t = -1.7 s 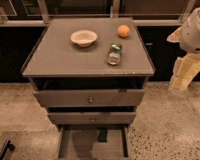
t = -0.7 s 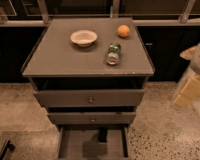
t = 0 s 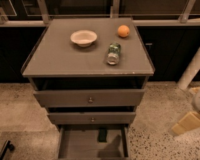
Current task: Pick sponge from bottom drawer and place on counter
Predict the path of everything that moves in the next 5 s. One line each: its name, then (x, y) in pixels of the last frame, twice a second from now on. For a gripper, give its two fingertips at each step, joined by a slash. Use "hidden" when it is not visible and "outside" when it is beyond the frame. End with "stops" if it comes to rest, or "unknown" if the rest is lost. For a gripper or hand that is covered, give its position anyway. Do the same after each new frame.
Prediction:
robot gripper: (171, 133)/(190, 90) (167, 137)/(188, 97) (164, 141)/(187, 105) (161, 145)/(187, 115) (157, 148)/(184, 123) (153, 151)/(180, 129) (149, 154)/(177, 136) (142, 152)/(170, 139) (133, 153)/(158, 140) (126, 153)/(150, 141) (122, 156)/(146, 142)

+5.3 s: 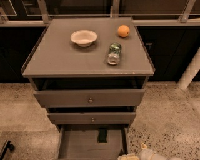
robot gripper: (118, 159)/(141, 143) (117, 159)/(140, 143) (113, 159)/(137, 143) (110, 159)/(132, 143) (107, 158)/(129, 142) (106, 152)/(125, 135) (105, 150)/(123, 132) (101, 150)/(119, 131) (98, 147)/(115, 128) (97, 147)/(114, 128) (96, 146)/(112, 127)

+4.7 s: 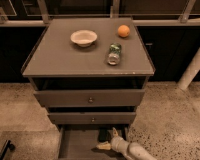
robot gripper: (97, 146)/(113, 128) (95, 146)/(112, 127) (94, 145)/(111, 127) (94, 145)/(111, 127) (94, 145)/(110, 128) (92, 147)/(109, 130) (92, 148)/(108, 130) (92, 147)/(108, 130) (94, 146)/(108, 129) (95, 145)/(108, 130) (95, 143)/(107, 131)

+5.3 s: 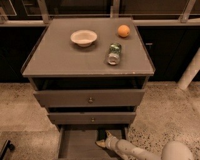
green and yellow sponge: (101, 136) (102, 135) (102, 134) (105, 134) (104, 136) (104, 135) (102, 135) (107, 127) (106, 125) (103, 124) (100, 120)
robot gripper: (96, 142)/(106, 131) (97, 141)/(107, 130) (97, 140)/(107, 130) (100, 140)/(109, 129) (101, 143)/(108, 130) (101, 143)/(108, 129) (100, 144)/(107, 129) (103, 137)/(111, 120) (101, 137)/(110, 116) (99, 136)/(107, 113) (96, 133)/(104, 108)

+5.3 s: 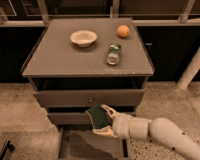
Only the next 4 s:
green and yellow sponge: (98, 118) (84, 102) (71, 87) (71, 79) (72, 65) (77, 57) (78, 54) (78, 57) (78, 59)
robot gripper: (93, 131)/(102, 105) (82, 118)/(86, 89) (72, 102)/(71, 73) (73, 94)/(71, 66) (75, 79)/(72, 54) (79, 70)/(76, 46) (81, 67)/(78, 43) (81, 69)/(78, 46) (82, 72)/(79, 48)

